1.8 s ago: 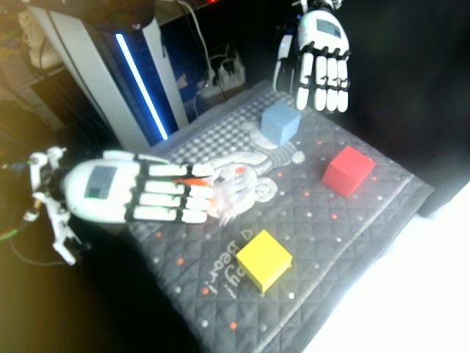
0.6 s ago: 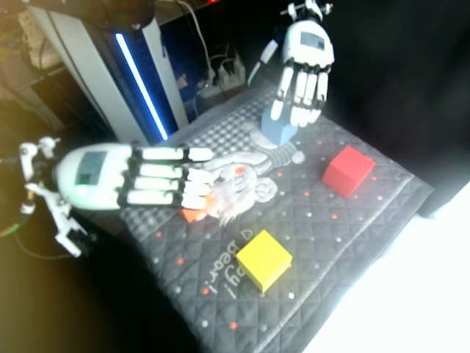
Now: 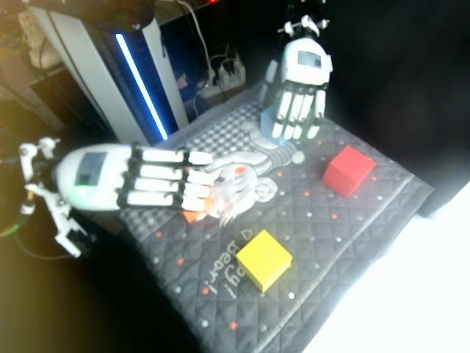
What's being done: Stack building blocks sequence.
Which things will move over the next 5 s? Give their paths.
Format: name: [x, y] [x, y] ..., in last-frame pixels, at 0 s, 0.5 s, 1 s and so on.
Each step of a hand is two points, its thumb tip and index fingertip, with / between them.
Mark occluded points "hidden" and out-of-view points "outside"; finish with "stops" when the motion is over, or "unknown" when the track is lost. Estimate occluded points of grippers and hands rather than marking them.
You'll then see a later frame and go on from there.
light blue cube: [281, 123] [281, 125] [305, 115] [333, 109] [371, 118] [375, 130] [363, 146] [354, 153] [361, 149] stops
left robot hand: [167, 159]/[212, 158] [167, 161]/[212, 163] [168, 162]/[213, 165] [170, 164]/[214, 168] [174, 167]/[219, 173] [175, 168]/[220, 174] stops
right robot hand: [261, 110]/[275, 137] [265, 114]/[281, 135] [286, 101]/[310, 120] [310, 93]/[343, 110] [345, 103]/[386, 120] [350, 117]/[388, 137] [341, 131]/[377, 156] [333, 138]/[367, 164] [339, 134]/[374, 161] [340, 135]/[381, 164] [335, 134]/[394, 167]

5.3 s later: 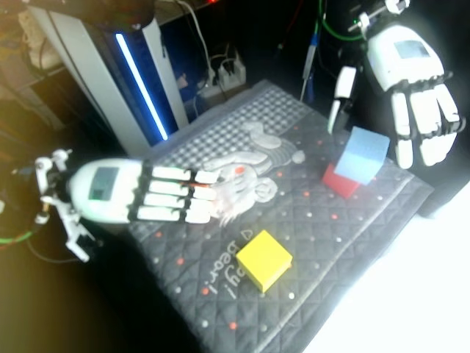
orange cube: [193, 199] [193, 199] [193, 199] [193, 199] [193, 199] [196, 200] [202, 201] [228, 213] [249, 231] [267, 253] [270, 248]
left robot hand: [173, 171]/[218, 177] [172, 166]/[217, 169] [170, 162]/[215, 161] [173, 165]/[216, 167] [179, 179]/[223, 182] [181, 187]/[220, 191] [185, 188]/[226, 190] [206, 196]/[261, 191] [226, 212]/[286, 217] [246, 234]/[304, 261] [249, 232]/[308, 252]
right robot hand: [330, 132]/[405, 167] [307, 104]/[368, 120] [283, 76]/[330, 74] [281, 82]/[323, 84] [279, 86]/[320, 96] [278, 88]/[319, 98] [278, 89]/[320, 101] [275, 90]/[314, 105] [273, 91]/[312, 108] stops

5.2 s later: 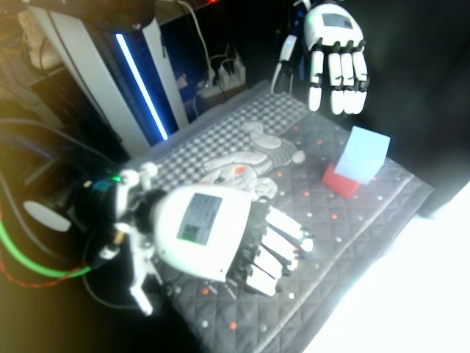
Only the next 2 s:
left robot hand: [250, 231]/[309, 248] [250, 226]/[329, 239] [233, 206]/[311, 210] [204, 175]/[267, 169] [176, 143]/[224, 127]
right robot hand: [273, 93]/[314, 110] [272, 92]/[311, 110] [275, 87]/[320, 97] [280, 79]/[337, 74] [286, 71]/[353, 51]

